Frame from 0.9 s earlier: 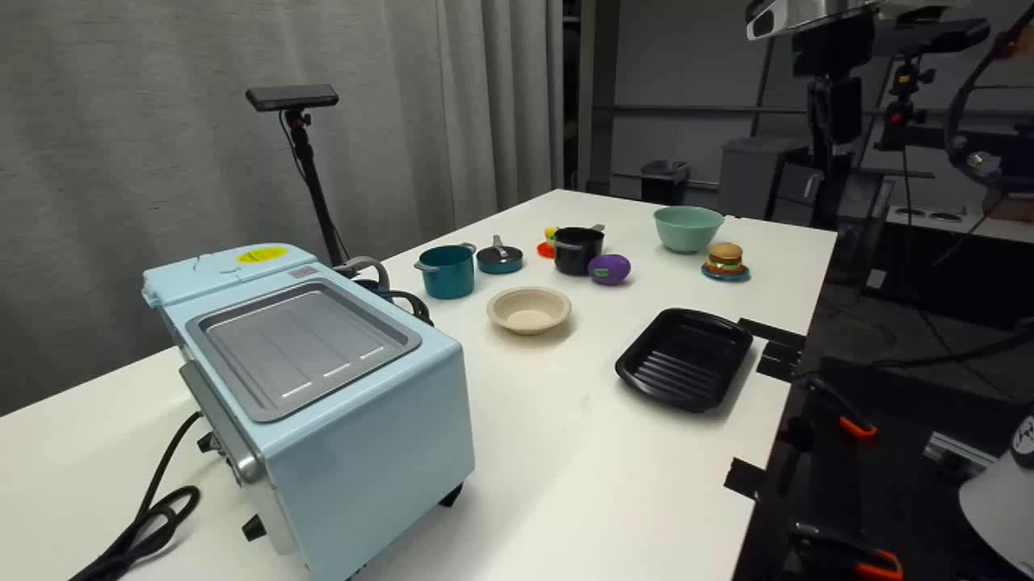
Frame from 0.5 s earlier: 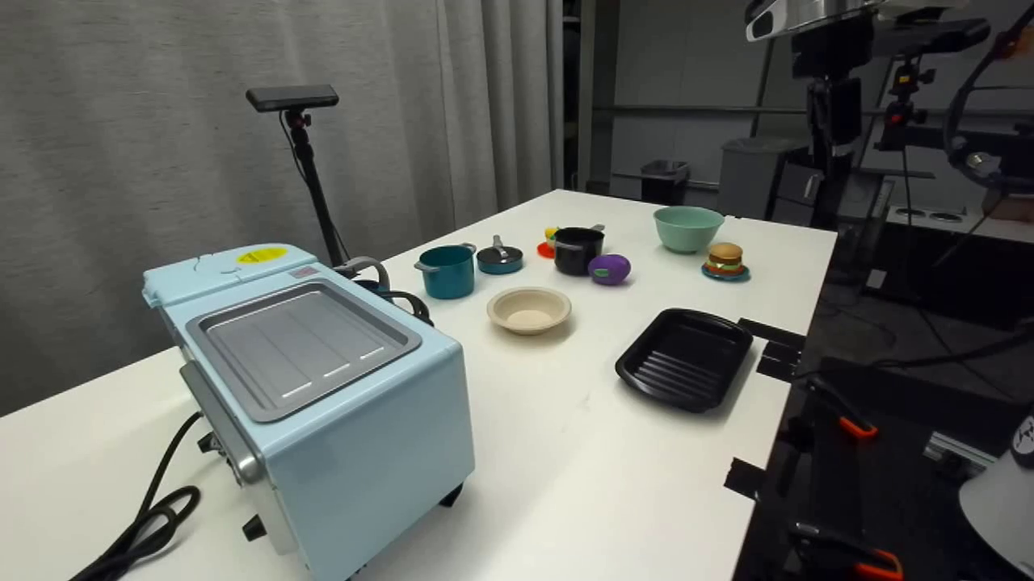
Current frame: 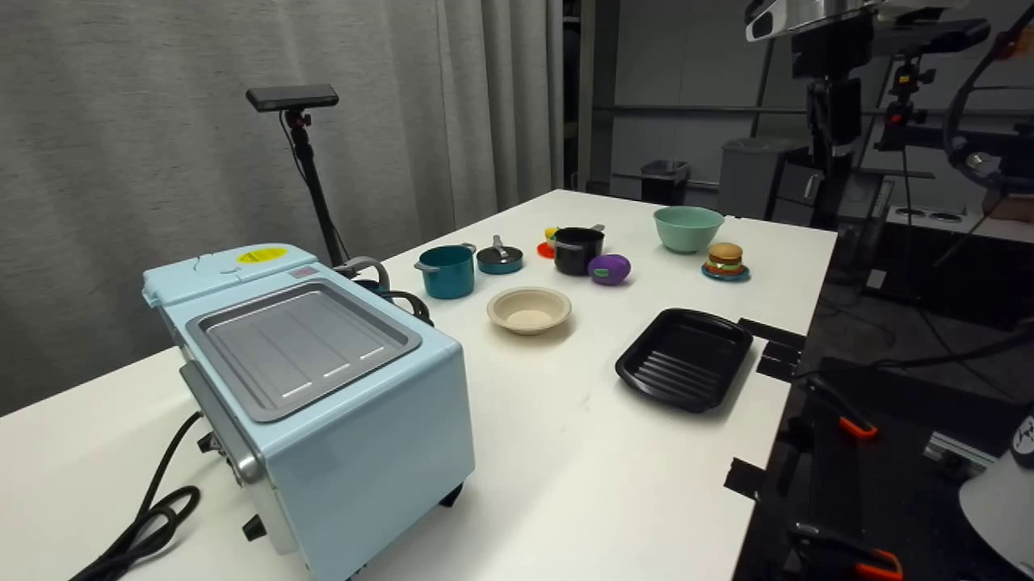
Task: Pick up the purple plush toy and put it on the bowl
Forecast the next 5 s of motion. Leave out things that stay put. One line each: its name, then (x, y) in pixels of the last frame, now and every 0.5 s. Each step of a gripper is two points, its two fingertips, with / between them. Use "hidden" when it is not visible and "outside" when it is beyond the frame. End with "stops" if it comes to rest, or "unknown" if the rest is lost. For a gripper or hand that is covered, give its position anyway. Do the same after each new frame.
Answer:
gripper: (824, 162)/(838, 175) (791, 125)/(799, 135) (708, 88)/(701, 96) (685, 125)/(667, 138) (673, 149)/(650, 162) (664, 158)/(639, 172) (643, 202)/(617, 218) (633, 223)/(606, 241) (623, 243)/(595, 261) (618, 260)/(592, 277) (609, 262)/(596, 270)

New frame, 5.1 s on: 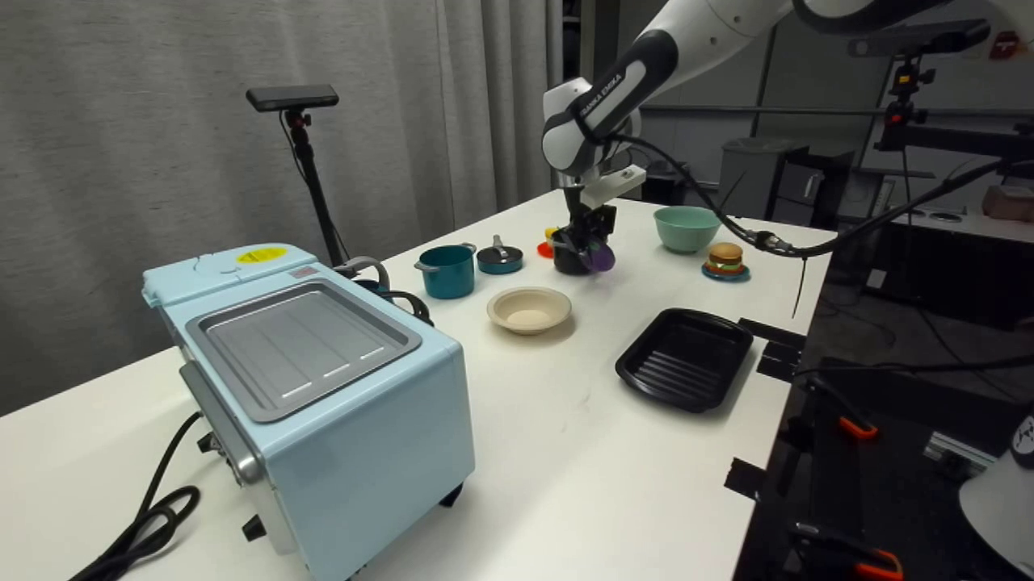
purple plush toy: (598, 255) (561, 214) (549, 233) (539, 255) (538, 279) (534, 292) (528, 301) (523, 310) stops
gripper: (603, 255)/(592, 262) (567, 213)/(558, 218) (530, 214)/(520, 217) (537, 252)/(527, 255) (543, 283)/(534, 288) (552, 292)/(534, 300) (552, 282)/(522, 297) (539, 260)/(508, 273) (537, 238)/(505, 250) (548, 236)/(515, 248) (552, 239)/(520, 252)

